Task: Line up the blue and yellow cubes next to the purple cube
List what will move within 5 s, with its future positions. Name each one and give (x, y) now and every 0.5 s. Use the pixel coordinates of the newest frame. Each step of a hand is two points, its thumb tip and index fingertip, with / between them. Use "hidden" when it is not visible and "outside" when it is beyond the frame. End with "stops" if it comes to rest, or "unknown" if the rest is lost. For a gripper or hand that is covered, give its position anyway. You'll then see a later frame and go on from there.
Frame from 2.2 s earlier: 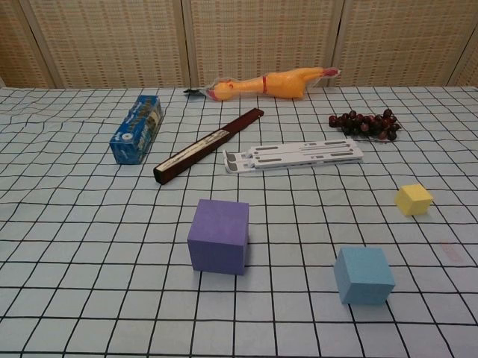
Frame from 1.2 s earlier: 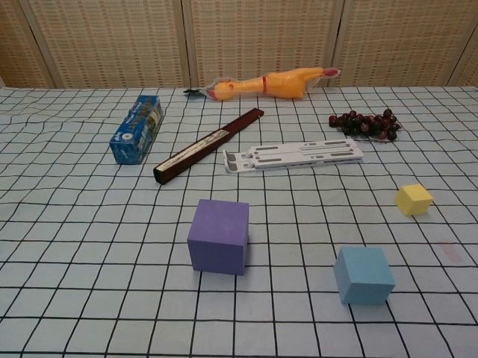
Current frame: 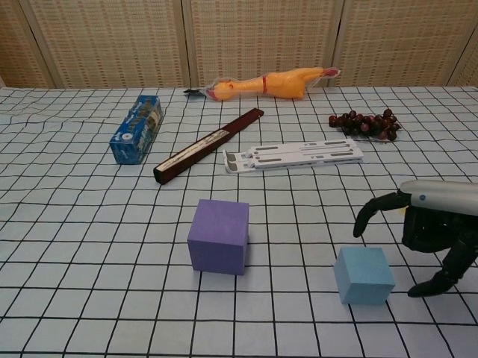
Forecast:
light blue cube: (364, 275) (364, 275) (365, 274) (354, 263) (324, 246) (298, 241) (283, 240) (270, 242) (266, 245) stops
black and silver robot hand: (409, 294)/(356, 236) (402, 301)/(356, 249) (394, 297)/(360, 250) (376, 284)/(353, 241) (343, 266)/(325, 224) (316, 260)/(301, 220) (300, 259)/(286, 219) (287, 260)/(274, 221) (283, 263)/(271, 224) (290, 265)/(272, 224) (306, 245)/(286, 218)

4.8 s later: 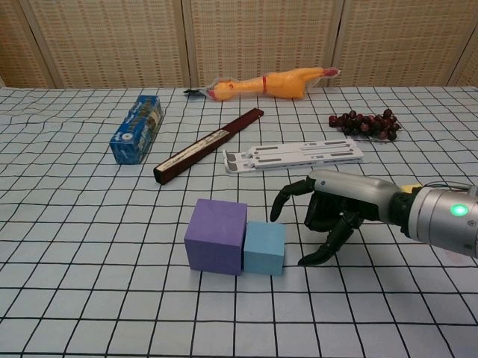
yellow cube: (414, 200) (414, 200) (414, 200) (414, 200) (414, 200) (414, 200) (414, 200) (414, 200) (414, 200) (412, 200) (393, 202)
black and silver robot hand: (300, 263)/(273, 220) (310, 241)/(297, 234) (307, 252)/(300, 262) (299, 258)/(291, 268) (298, 247)/(290, 256) (325, 232)/(313, 228) (377, 213)/(355, 182) (408, 207)/(385, 169) (418, 209)/(402, 180) (414, 207)/(407, 188) (395, 208)/(390, 189)

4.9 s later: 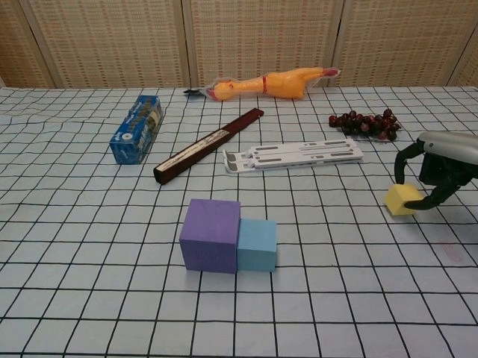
yellow cube: (403, 199) (355, 216) (324, 234) (312, 236) (303, 242) (298, 245) (302, 245) (312, 244) (313, 242) (306, 242) (304, 242)
black and silver robot hand: (405, 205)/(400, 186) (356, 222)/(350, 201) (324, 242)/(318, 219) (309, 247)/(304, 224) (300, 253)/(297, 229) (295, 255)/(292, 230) (299, 254)/(297, 230) (308, 253)/(306, 229) (309, 250)/(308, 227) (301, 251)/(300, 227) (302, 255)/(292, 226)

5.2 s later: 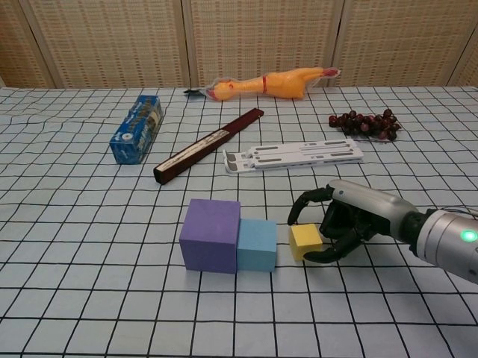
black and silver robot hand: (304, 257)/(290, 225) (320, 245)/(297, 208) (328, 208)/(316, 222) (314, 212)/(303, 227) (313, 219)/(301, 230) (316, 214)/(305, 229) (318, 214)/(305, 232) (326, 206)/(316, 226) (338, 209)/(334, 233) (335, 222)/(331, 245) (332, 228)/(324, 251)

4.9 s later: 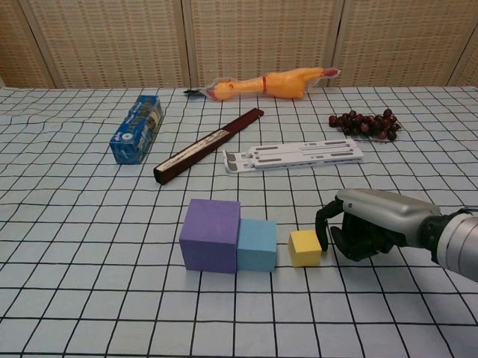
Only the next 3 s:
purple cube: (211, 236) (211, 236) (209, 236) (204, 236) (201, 236) stops
light blue cube: (257, 245) (257, 245) (255, 244) (251, 243) stops
yellow cube: (305, 248) (297, 250) (291, 250) (284, 249) (281, 248) stops
black and silver robot hand: (333, 227)/(325, 250) (323, 232)/(315, 255) (316, 233)/(308, 256) (310, 234)/(301, 256) (309, 233)/(299, 254) (353, 219)/(341, 223) (416, 199)/(404, 177)

